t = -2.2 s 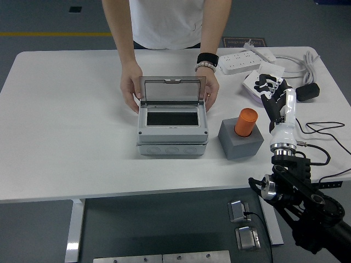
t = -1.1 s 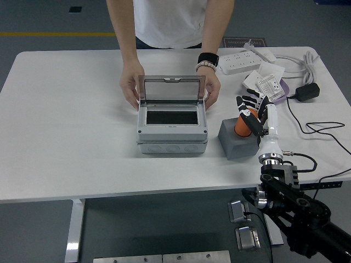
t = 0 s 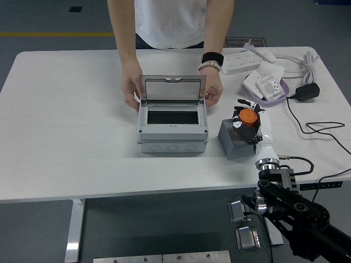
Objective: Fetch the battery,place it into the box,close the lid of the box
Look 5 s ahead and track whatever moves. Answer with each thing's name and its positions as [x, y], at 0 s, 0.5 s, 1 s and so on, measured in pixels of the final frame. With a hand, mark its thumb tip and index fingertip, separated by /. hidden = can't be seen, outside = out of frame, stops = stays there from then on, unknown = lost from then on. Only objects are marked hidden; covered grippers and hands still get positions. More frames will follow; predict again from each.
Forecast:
orange cylindrical battery: [246, 122] [248, 122] [246, 125] [245, 123] [241, 108] [223, 102] [195, 104] [176, 101] [169, 98] [166, 98] [166, 109]
grey block with round hole: [241, 138] [241, 138] [240, 143] [240, 146] stops
black and white robot hand: [235, 114]/[238, 100] [240, 112]/[241, 101] [237, 112]/[237, 105] [234, 108]/[233, 101] [227, 97]/[225, 90] [209, 101]/[205, 92] [186, 111]/[181, 98] [169, 109]/[164, 95] [163, 106]/[157, 94] [158, 102]/[151, 84] [148, 96]/[147, 77]
human hand on the left: [140, 98]/[139, 111] [143, 98]/[142, 112] [116, 57]/[117, 67] [101, 19]/[106, 24] [107, 5]/[109, 10] [98, 2]/[96, 6] [99, 4]/[96, 9] [98, 4]/[95, 9] [91, 5]/[92, 10] [90, 7]/[96, 13] [99, 4]/[105, 9]
human hand on the right: [205, 95]/[206, 106] [207, 95]/[210, 107] outside outside outside outside outside outside outside [156, 55]/[162, 68] [160, 73]/[166, 86]

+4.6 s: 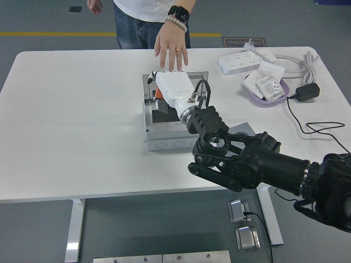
orange cylindrical battery: [166, 99] [166, 111] [168, 113] [168, 113] [168, 113] [182, 122] stops
transparent box lid: [175, 87] [177, 90] [176, 93] [176, 93] [176, 93] [175, 93] [175, 93] [175, 95] [175, 97] [175, 99] [175, 101]
black and white robot hand: [157, 102]/[149, 82] [146, 95]/[147, 76] [148, 82]/[152, 62] [159, 50]/[165, 32] [174, 47]/[182, 28] [161, 44]/[180, 36] [156, 69]/[173, 62] [158, 84]/[174, 77] [157, 91]/[174, 82] [159, 96]/[175, 86] [164, 98]/[180, 89]
human hand on the left: [91, 8]/[98, 14] [101, 3]/[106, 8] [98, 5]/[104, 11] [86, 25]/[87, 32] [179, 107]/[157, 124] [90, 73]/[90, 83] outside outside outside outside outside
human hand on the right: [156, 55]/[162, 68] [161, 77]/[167, 90] [163, 86]/[170, 98] [165, 90]/[171, 100] stops

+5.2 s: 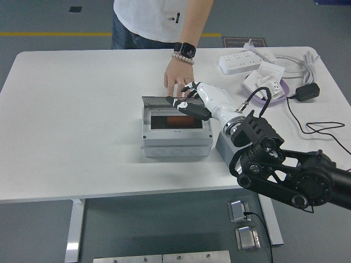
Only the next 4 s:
transparent box lid: [175, 102] [175, 105] [175, 107] [180, 126] [180, 126] [177, 119] stops
black and white robot hand: [167, 98]/[182, 90] [167, 102]/[181, 97] [168, 104]/[182, 99] [173, 102]/[185, 99] [207, 76]/[218, 75] [258, 66]/[261, 66] [310, 64]/[293, 65] [335, 70]/[311, 70] [331, 71]/[306, 72]
human hand on the left: outside outside outside outside outside outside outside [112, 18]/[112, 22] [123, 77]/[121, 95]
human hand on the right: [166, 88]/[171, 100] [166, 88]/[171, 101] [166, 88]/[170, 101] [165, 88]/[170, 102] [156, 96]/[165, 122] [159, 98]/[160, 125] [156, 90]/[170, 108] [199, 88]/[202, 98] [200, 102]/[211, 121]

